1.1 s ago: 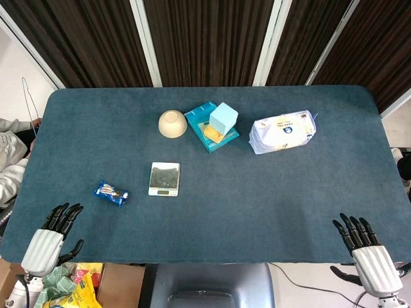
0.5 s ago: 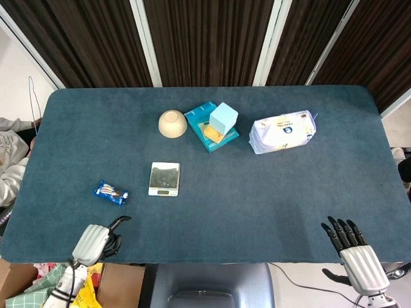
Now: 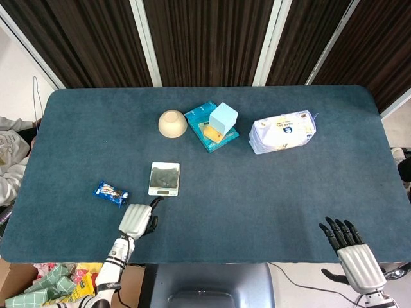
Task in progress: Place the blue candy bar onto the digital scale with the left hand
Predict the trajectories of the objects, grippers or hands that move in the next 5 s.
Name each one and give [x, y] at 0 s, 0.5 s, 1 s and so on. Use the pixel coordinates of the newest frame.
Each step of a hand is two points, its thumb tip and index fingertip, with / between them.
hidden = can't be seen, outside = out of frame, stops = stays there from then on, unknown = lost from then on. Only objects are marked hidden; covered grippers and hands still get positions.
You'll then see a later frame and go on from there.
blue candy bar: [112, 193] [112, 193] [112, 193] [112, 193] [112, 193] [112, 193] [112, 193] [112, 193] [113, 194] [119, 195] [137, 181]
left robot hand: [156, 217]/[162, 198] [153, 207]/[157, 189] [148, 206]/[153, 190] [146, 206]/[152, 192] [146, 206]/[152, 192] [145, 207]/[150, 192] [144, 205]/[149, 186] [125, 201]/[126, 172] [101, 207]/[103, 180] [110, 201]/[111, 186] [126, 183]/[127, 173]
right robot hand: [322, 271]/[320, 225] [325, 270]/[322, 224] [326, 270]/[324, 224] [325, 270]/[323, 224] [326, 270]/[325, 224] [327, 270]/[326, 224] [328, 270]/[327, 224] [328, 270]/[328, 224] [325, 271]/[324, 224] [326, 270]/[325, 224] [329, 269]/[329, 223]

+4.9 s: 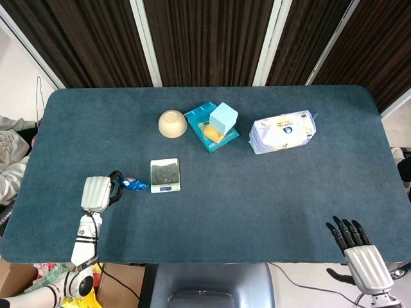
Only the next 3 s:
blue candy bar: [133, 184] [153, 166] [162, 167] [160, 170] [162, 170] [162, 172] [162, 174]
left robot hand: [121, 186]/[122, 177] [149, 169]/[149, 158] [159, 169]/[158, 159] [154, 173]/[154, 163] [151, 178]/[152, 171] [153, 184]/[154, 161] [149, 188]/[148, 157]
right robot hand: [328, 270]/[327, 223] [334, 266]/[335, 219] stops

